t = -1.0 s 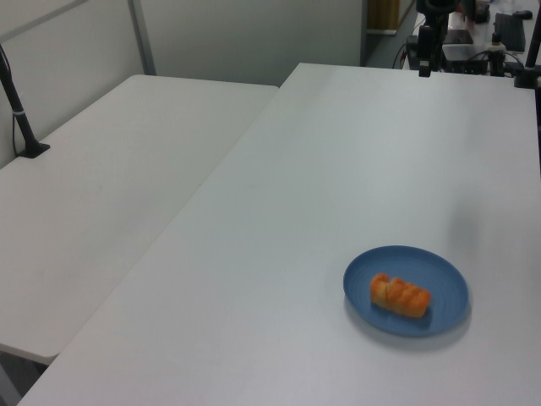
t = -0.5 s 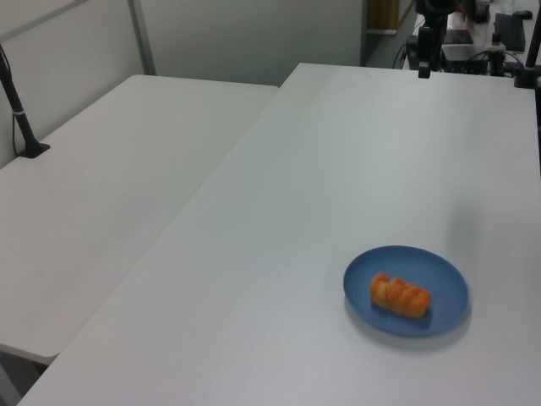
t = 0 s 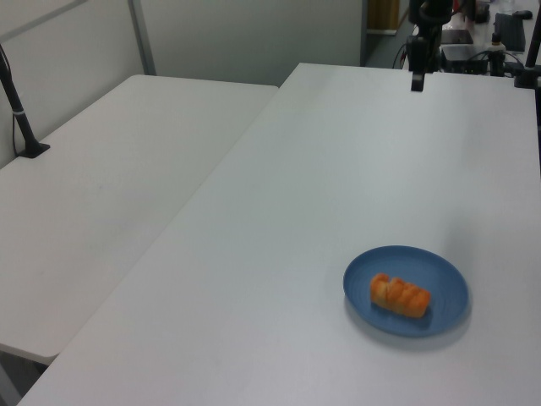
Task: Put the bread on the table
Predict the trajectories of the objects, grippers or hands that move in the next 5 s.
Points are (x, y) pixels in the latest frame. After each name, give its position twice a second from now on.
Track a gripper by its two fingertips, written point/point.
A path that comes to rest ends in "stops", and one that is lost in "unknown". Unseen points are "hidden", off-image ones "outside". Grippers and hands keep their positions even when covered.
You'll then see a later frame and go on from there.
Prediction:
golden braided bread roll: (400, 296) (400, 296) (400, 296) (400, 296) (400, 296) (400, 296) (400, 295) (399, 282) (397, 249) (395, 204) (399, 155)
black two-finger gripper: (417, 90)/(429, 73) (415, 154)/(428, 128) (423, 224)/(433, 190) (412, 275)/(423, 243) (401, 298)/(413, 271) (395, 309)/(406, 283) (397, 306)/(404, 288) (397, 289)/(401, 279) (396, 256)/(399, 246) (394, 211)/(397, 202) (398, 161)/(401, 153)

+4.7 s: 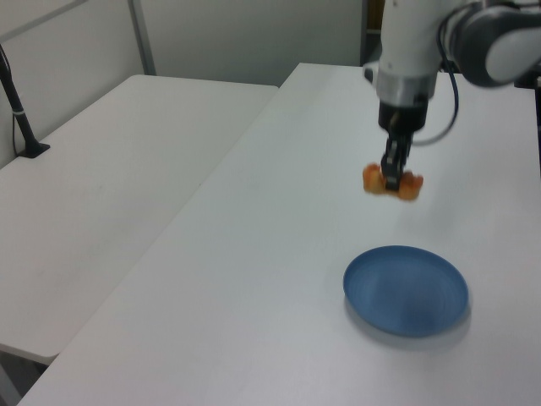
golden braided bread roll: (392, 183) (405, 129) (424, 87) (450, 75) (460, 89) (463, 106) (468, 114) stops
black two-finger gripper: (391, 189)/(395, 180) (404, 135)/(407, 128) (423, 92)/(425, 86) (450, 80)/(452, 75) (460, 93)/(462, 88) (463, 110)/(464, 104) (468, 116)/(470, 106) (453, 108)/(456, 97) (433, 97)/(438, 85) (414, 91)/(423, 76) (405, 100)/(414, 83)

